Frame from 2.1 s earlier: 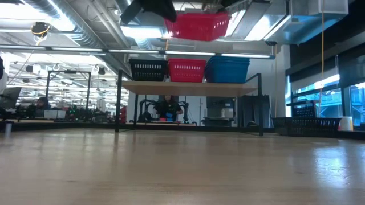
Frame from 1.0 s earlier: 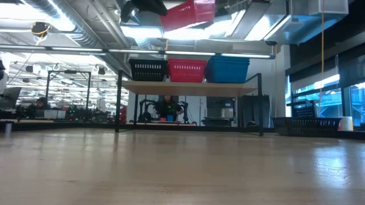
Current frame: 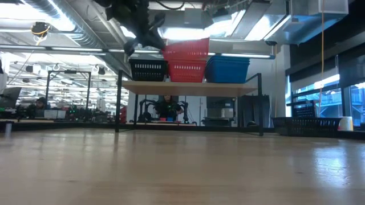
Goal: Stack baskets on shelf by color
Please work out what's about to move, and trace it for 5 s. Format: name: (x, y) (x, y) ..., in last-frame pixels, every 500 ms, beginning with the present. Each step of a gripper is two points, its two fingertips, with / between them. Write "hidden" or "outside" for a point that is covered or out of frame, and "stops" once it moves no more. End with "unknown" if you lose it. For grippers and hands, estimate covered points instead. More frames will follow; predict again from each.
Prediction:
red plastic basket: (186, 51) (184, 59) (185, 58) (187, 59) stops
left gripper: (163, 50)/(165, 47) (160, 56)/(163, 54) (163, 56)/(165, 53) (165, 55)/(169, 52) (166, 37)/(170, 36) (160, 18)/(163, 16) (156, 11)/(159, 8) (155, 11)/(158, 9) (154, 12)/(157, 10) stops
right gripper: outside outside outside outside outside (197, 31)/(200, 33) (194, 39)/(197, 41) (198, 29)/(201, 32) (200, 26)/(204, 30) (199, 35)/(203, 40) (196, 40)/(202, 46)

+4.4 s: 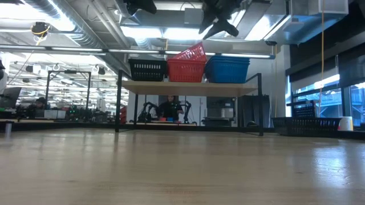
red plastic basket: (188, 60) (188, 60) (188, 60) (187, 59) (185, 58) (186, 62) (187, 67) stops
black plastic basket: (148, 70) (148, 70) (148, 70) (145, 70) (140, 69) stops
left gripper: (153, 14)/(156, 11) (153, 14)/(156, 12) (153, 14)/(156, 12) (153, 14)/(156, 12) (153, 14)/(156, 12) (153, 15)/(156, 12) (153, 15)/(156, 13) (144, 24)/(147, 22) (139, 30)/(142, 28) stops
right gripper: (199, 34)/(203, 39) (197, 39)/(202, 45) (195, 45)/(201, 50) (195, 48)/(201, 52) (197, 48)/(200, 50) (194, 48)/(198, 51) (192, 48)/(195, 51) (198, 48)/(202, 50) (201, 48)/(204, 49) (196, 47)/(199, 48) (191, 46)/(194, 47)

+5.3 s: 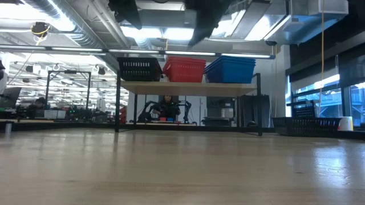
black plastic basket: (307, 126) (307, 126) (307, 126) (307, 126) (307, 126) (307, 126) (307, 126) (306, 127) (306, 127) (310, 120) (320, 109)
right gripper: (188, 45)/(191, 47) (256, 37)/(259, 38) (296, 43)/(299, 44) (295, 71)/(298, 72) (294, 100)/(297, 99) (293, 118)/(296, 117) (292, 120)/(295, 120) (289, 123)/(293, 123) (285, 123)/(289, 123) (285, 114)/(288, 113) (294, 101)/(297, 100)

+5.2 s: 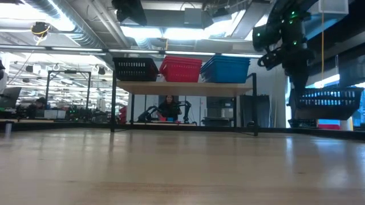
black plastic basket: (326, 104) (322, 89) (280, 63) (202, 80) (176, 112) (175, 117) (175, 123) stops
left gripper: (144, 26)/(147, 24) (144, 26)/(147, 24) (144, 25)/(147, 23) (144, 23)/(147, 21) (144, 22)/(147, 20) (138, 22)/(142, 20) (132, 22)/(136, 20) (129, 35)/(135, 33) (138, 65)/(145, 64) (149, 96)/(157, 95) (149, 109)/(157, 108)
right gripper: (298, 96)/(302, 95) (312, 72)/(316, 72) (295, 43)/(299, 44) (216, 73)/(220, 73) (197, 107)/(204, 107) outside outside outside outside outside outside

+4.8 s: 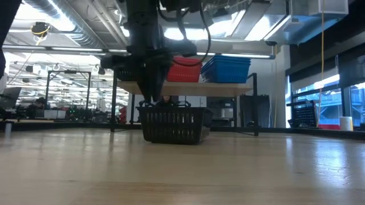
black plastic basket: (175, 125) (173, 125) (183, 97) (172, 32) (157, 12) (151, 29) (144, 47) (143, 50) (141, 56) (139, 62) (137, 67)
left gripper: (148, 102)/(156, 101) (150, 120)/(160, 118) (158, 99)/(162, 98) (148, 35)/(151, 34) (137, 14)/(140, 13) (132, 30)/(135, 30) (127, 47)/(129, 46) (126, 47)/(129, 47) (127, 47)/(131, 47) (130, 45)/(136, 43) (136, 34)/(141, 32)

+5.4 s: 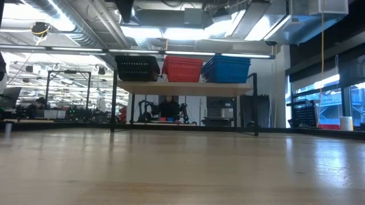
left gripper: (125, 23)/(129, 22) outside outside outside outside (51, 1)/(57, 0) (57, 5)/(62, 4) (68, 16)/(72, 13) (77, 24)/(81, 20) stops

